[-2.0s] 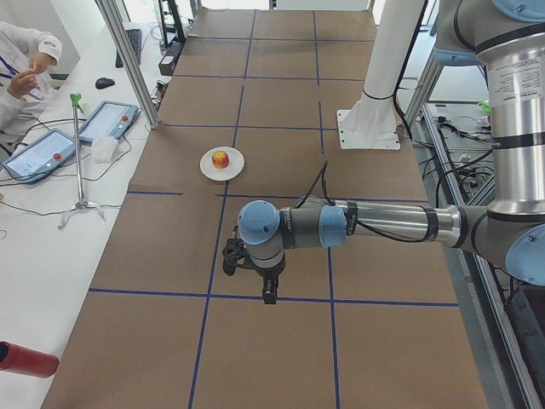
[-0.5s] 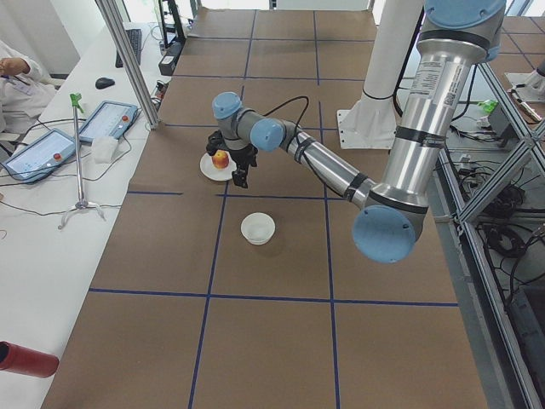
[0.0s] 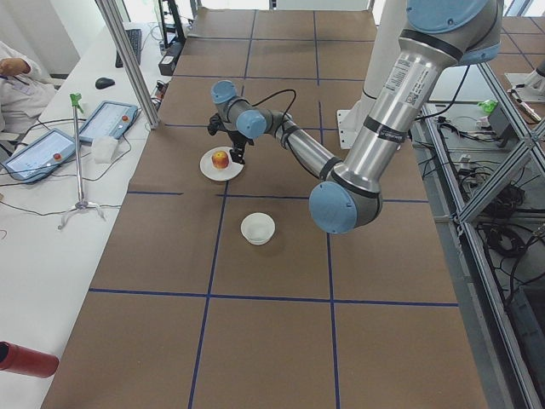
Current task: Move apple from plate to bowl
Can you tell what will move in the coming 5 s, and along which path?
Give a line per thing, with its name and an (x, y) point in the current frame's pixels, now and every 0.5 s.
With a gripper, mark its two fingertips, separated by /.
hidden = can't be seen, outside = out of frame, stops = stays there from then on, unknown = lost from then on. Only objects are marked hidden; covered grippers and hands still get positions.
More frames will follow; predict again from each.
red-yellow apple: (221, 159) (221, 159) (221, 159) (221, 159) (220, 159) (219, 160) (218, 161) (222, 178) (234, 205) (248, 216) (253, 224)
black robot gripper: (237, 162)/(243, 164) (221, 157)/(226, 159) (207, 153)/(211, 155) (208, 160)/(212, 158) (209, 166)/(213, 161) (209, 167)/(213, 162) (209, 168)/(212, 163) (212, 185)/(216, 180) (223, 211)/(228, 205) (237, 223)/(242, 216) (242, 232)/(247, 224)

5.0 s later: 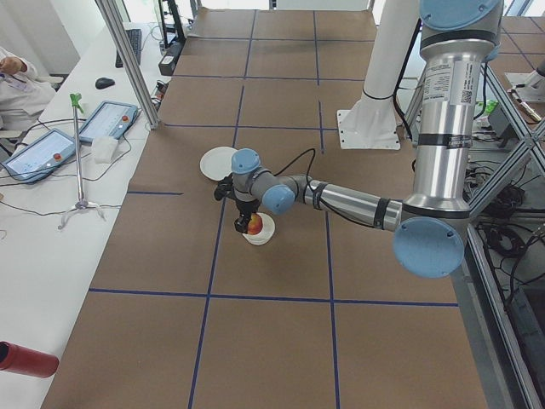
red-yellow apple: (254, 224) (257, 225) (260, 225) (263, 226) (264, 227) (264, 228) (265, 228) (265, 228) (265, 228) hidden hidden
black robot gripper: (242, 233)/(247, 225) (245, 233)/(250, 226) (248, 234)/(253, 227) (250, 235)/(255, 227) (250, 232)/(255, 225) (249, 229)/(254, 222) (248, 226)/(253, 219) (237, 250)/(242, 242) (227, 272)/(232, 263) (230, 287)/(235, 278) (233, 303)/(238, 293)

